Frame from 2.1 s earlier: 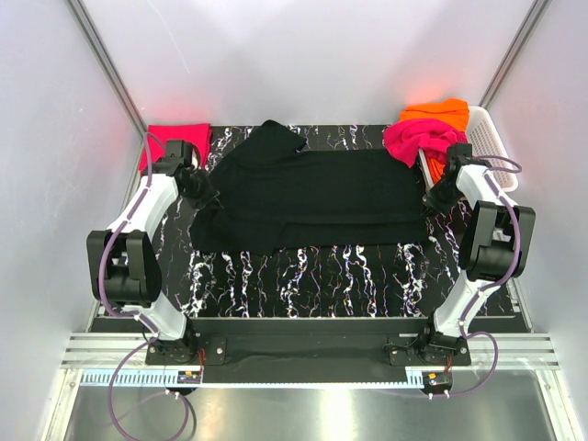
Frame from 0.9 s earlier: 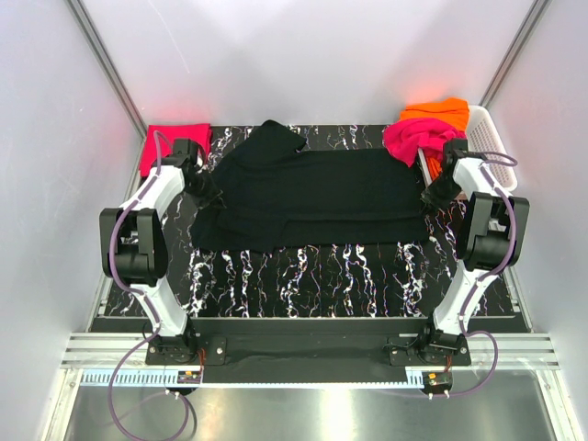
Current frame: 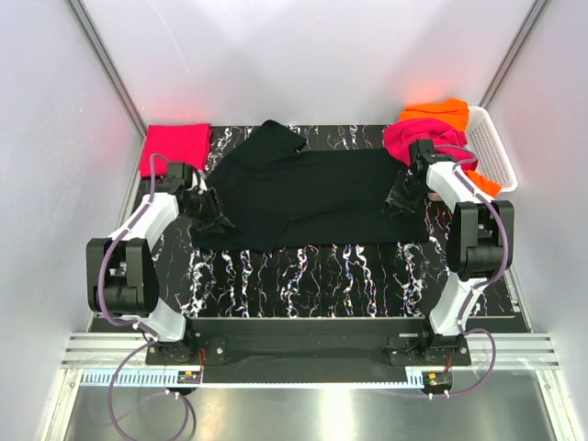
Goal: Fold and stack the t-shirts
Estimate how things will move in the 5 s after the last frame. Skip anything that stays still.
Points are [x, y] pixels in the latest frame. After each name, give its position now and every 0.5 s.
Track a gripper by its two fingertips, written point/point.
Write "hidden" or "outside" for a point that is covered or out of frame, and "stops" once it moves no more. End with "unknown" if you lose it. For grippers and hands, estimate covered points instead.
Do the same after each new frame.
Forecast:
left gripper: [223, 232]/[235, 226] [222, 233]/[237, 226] [213, 224]/[228, 215] [215, 215]/[229, 206] [218, 222]/[228, 216] [218, 232]/[224, 228] [215, 236]/[223, 232] [218, 233]/[225, 229] [221, 233]/[226, 231] stops
right gripper: [381, 212]/[391, 218] [295, 218]/[313, 226] [285, 210]/[300, 221] [282, 209]/[295, 221] [283, 201]/[297, 213] [281, 205]/[292, 213] [267, 228]/[278, 234] [267, 234]/[277, 240] [266, 239]/[277, 244] stops

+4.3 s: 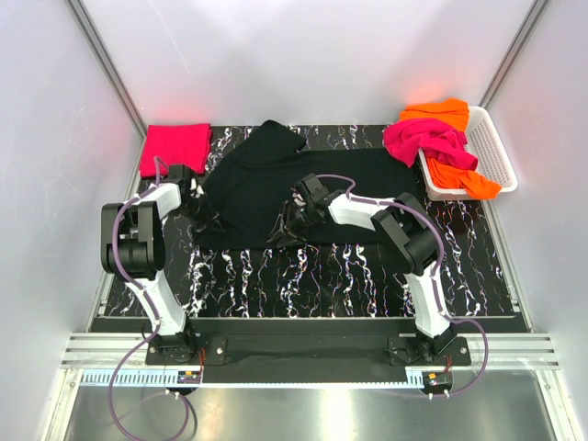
left gripper: [222, 232]/[225, 231] [223, 231]/[226, 229] [225, 229]/[227, 227] [225, 215]/[227, 213] [225, 193]/[227, 191] [227, 202]/[228, 201] [223, 227]/[225, 225] [222, 233]/[224, 231] [217, 228]/[224, 223] [222, 223]/[230, 217] [232, 216]/[238, 212]
right gripper: [266, 242]/[277, 246] [267, 243]/[275, 247] [268, 245]/[274, 247] [271, 231]/[275, 232] [276, 207]/[279, 207] [280, 206]/[282, 207] [274, 220]/[277, 222] [278, 232]/[282, 233] [279, 226]/[286, 230] [278, 223]/[285, 226] [276, 220]/[279, 222]

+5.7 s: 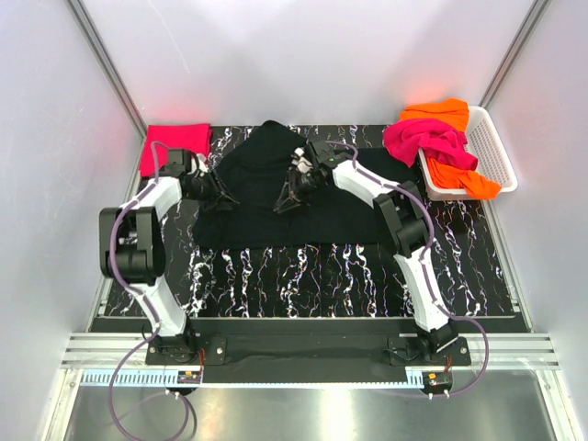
black t-shirt: [305, 194] [305, 196] [304, 197] [303, 197] [297, 210] [293, 219] [292, 221] stops
left gripper: [232, 209]/[240, 203] [231, 227]/[238, 221] [215, 230]/[224, 223] [212, 242]/[217, 239] [199, 254]/[203, 252] [192, 262]/[198, 258] [194, 260]/[202, 254] [192, 230]/[206, 220] [197, 177]/[214, 165] [208, 166]/[223, 154] [213, 167]/[226, 155]
right gripper: [274, 209]/[278, 213] [287, 210]/[291, 213] [304, 208]/[314, 215] [357, 224]/[362, 228] [364, 250]/[369, 252] [372, 263]/[378, 266] [380, 261]/[389, 265] [383, 232]/[398, 240] [378, 192]/[395, 202] [373, 187]/[389, 197] [372, 191]/[386, 201]

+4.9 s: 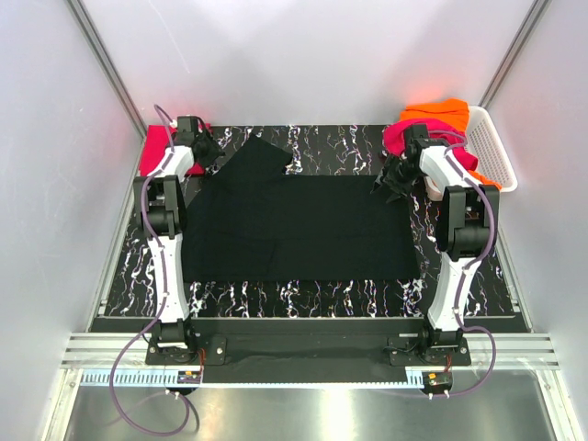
left gripper: [212, 167]/[226, 154] [216, 169]/[228, 157] [222, 172]/[232, 164] [228, 171]/[232, 167] [229, 167]/[232, 164] [229, 160]/[231, 158] [230, 163]/[232, 161] [231, 161]/[232, 159] [222, 158]/[224, 156] [219, 169]/[221, 167] [215, 186]/[217, 184]
right gripper: [371, 192]/[386, 202] [375, 186]/[390, 196] [380, 180]/[394, 191] [386, 176]/[398, 187] [385, 175]/[400, 184] [386, 174]/[402, 183] [386, 174]/[397, 180] [388, 176]/[394, 179] [392, 173]/[395, 175] [392, 187]/[395, 189] [393, 204]/[396, 205]

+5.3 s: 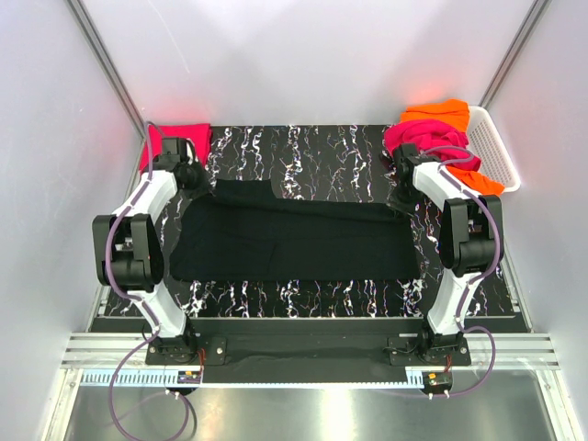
left gripper: [212, 197]/[214, 195] [210, 204]/[212, 202] [206, 213]/[209, 211] [201, 221]/[209, 217] [197, 203]/[215, 193] [207, 202]/[226, 193] [212, 198]/[225, 192] [215, 194]/[223, 191] [216, 187]/[220, 184] [219, 198]/[221, 196] [221, 223]/[223, 221]
right gripper: [394, 215]/[397, 216] [394, 216]/[397, 217] [394, 217]/[397, 218] [387, 219]/[398, 224] [341, 181]/[356, 193] [284, 178]/[298, 190] [271, 185]/[282, 193] [262, 190]/[269, 195] [260, 191]/[265, 194] [260, 200]/[262, 201] [262, 217]/[265, 218]

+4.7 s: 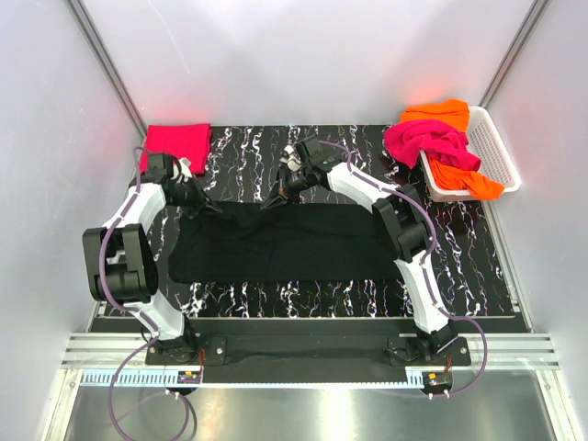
left gripper: [220, 213]/[222, 211] [221, 228]/[223, 226] [221, 242]/[223, 240] [219, 232]/[220, 230] [218, 220]/[220, 218] [214, 217]/[220, 213] [206, 226]/[222, 218] [211, 235]/[226, 228] [211, 239]/[223, 233] [211, 243]/[219, 241] [212, 243]/[216, 242]
right gripper: [260, 208]/[263, 209] [263, 221]/[266, 223] [267, 235]/[270, 237] [263, 231]/[266, 232] [265, 221]/[268, 223] [267, 214]/[272, 218] [267, 205]/[278, 213] [267, 208]/[275, 214] [264, 211]/[271, 216] [268, 215]/[274, 219] [268, 213]/[272, 214]

